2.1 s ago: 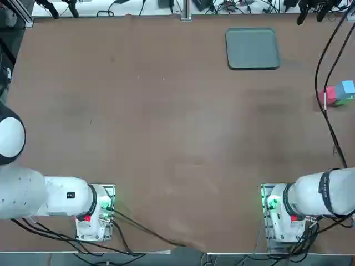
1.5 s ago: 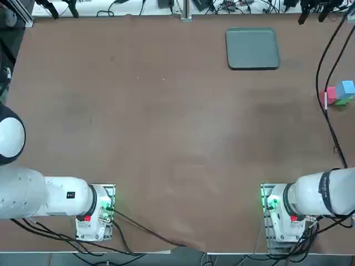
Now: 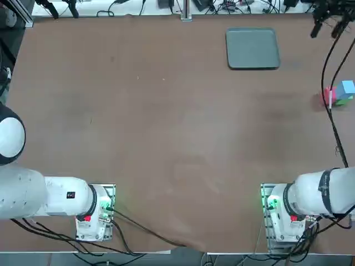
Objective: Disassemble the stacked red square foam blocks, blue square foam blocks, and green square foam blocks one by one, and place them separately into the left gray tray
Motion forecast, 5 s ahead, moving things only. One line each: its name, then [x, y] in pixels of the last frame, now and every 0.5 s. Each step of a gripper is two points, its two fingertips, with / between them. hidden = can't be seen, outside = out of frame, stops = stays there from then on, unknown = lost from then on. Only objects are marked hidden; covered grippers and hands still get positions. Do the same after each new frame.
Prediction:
blue foam block: [345, 90] [345, 90] [345, 90] [345, 90] [345, 90] [345, 90] [345, 90] [345, 90] [344, 90] [346, 84] [315, 62]
right gripper: [313, 37]/[334, 37] [335, 47]/[354, 49] [340, 53]/[354, 61] [341, 66]/[351, 80] [340, 74]/[348, 91] [343, 78]/[350, 95] [343, 80]/[349, 98] [343, 81]/[348, 99] [343, 81]/[347, 99] [346, 74]/[349, 92] [310, 57]/[322, 64]

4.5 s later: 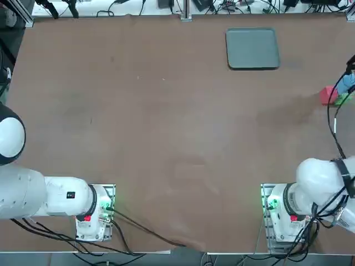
blue foam block: [346, 84] [315, 62] [293, 51] [281, 52] [268, 53] stops
right gripper: [346, 74]/[349, 92] [310, 57]/[322, 64] [286, 48]/[302, 49] [274, 50]/[288, 50] [262, 51]/[275, 50] [268, 42]/[282, 41] [273, 32]/[289, 33] [290, 33]/[304, 38] [316, 44]/[327, 56] [330, 57]/[339, 73] [332, 72]/[338, 89]

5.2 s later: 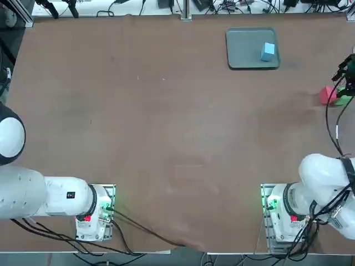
red foam block: [328, 95] [328, 95] [328, 95] [328, 95] [328, 95] [327, 89] [320, 65] [297, 48] [265, 43] [252, 45] [248, 50]
right gripper: [333, 80]/[338, 96] [332, 82]/[336, 98] [330, 83]/[333, 100] [329, 85]/[332, 101] [328, 86]/[330, 102] [325, 82]/[329, 96] [314, 60]/[327, 67] [289, 47]/[305, 46] [258, 43]/[273, 40] [245, 45]/[259, 42] [242, 50]/[255, 48]

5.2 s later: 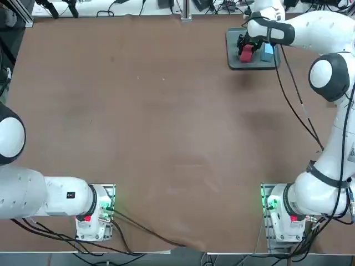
right gripper: [240, 53]/[254, 51] [243, 46]/[257, 46] [251, 33]/[265, 35] [283, 39]/[298, 41] [316, 44]/[330, 48] [340, 52]/[354, 57] [340, 69]/[354, 73] [341, 83]/[354, 86] [341, 89]/[354, 92] [339, 91]/[353, 92] [338, 93]/[353, 93]

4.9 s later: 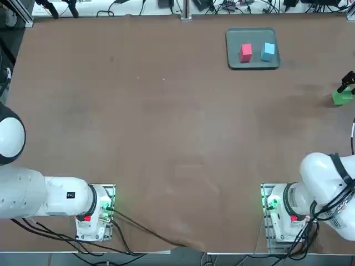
green foam block: [342, 96] [342, 96] [342, 96] [342, 76] [311, 40] [274, 35] [256, 38] stops
right gripper: [339, 92]/[353, 93] [336, 95]/[352, 94] [334, 96]/[352, 94] [332, 76]/[351, 71] [302, 41]/[320, 34] [267, 35]/[282, 29] [250, 37]/[263, 33] [249, 36]/[263, 33] [247, 35]/[262, 33] [262, 28]/[276, 27] [271, 19]/[288, 19]

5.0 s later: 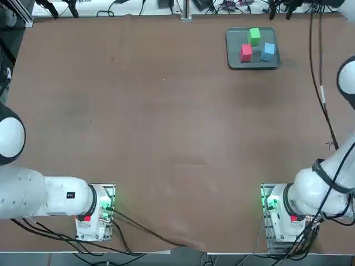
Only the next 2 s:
right gripper: [271, 19]/[288, 19] [300, 14]/[319, 16] [300, 16]/[318, 16] [288, 23]/[307, 21] [292, 34]/[312, 33]

